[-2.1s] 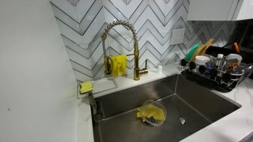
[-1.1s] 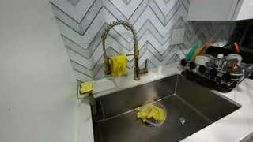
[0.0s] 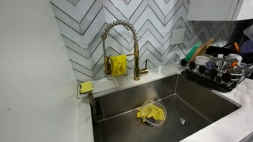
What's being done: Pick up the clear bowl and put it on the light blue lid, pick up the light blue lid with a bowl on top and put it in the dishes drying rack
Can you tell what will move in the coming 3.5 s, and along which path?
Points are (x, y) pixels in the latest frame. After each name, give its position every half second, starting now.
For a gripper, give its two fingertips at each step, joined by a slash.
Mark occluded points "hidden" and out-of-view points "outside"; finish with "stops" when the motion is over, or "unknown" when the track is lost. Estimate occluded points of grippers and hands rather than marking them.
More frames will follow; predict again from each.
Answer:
clear plastic bowl: (251, 34) (244, 38) (237, 43) (232, 46) (226, 49) (220, 52) (216, 52) (216, 52)
light blue lid: (249, 48) (240, 50) (234, 52) (232, 55) (229, 57) stops
black robot gripper: outside outside (245, 50)/(245, 53) (241, 51)/(242, 54) (238, 52)/(239, 55) (235, 48)/(239, 56) (236, 44)/(242, 55) outside

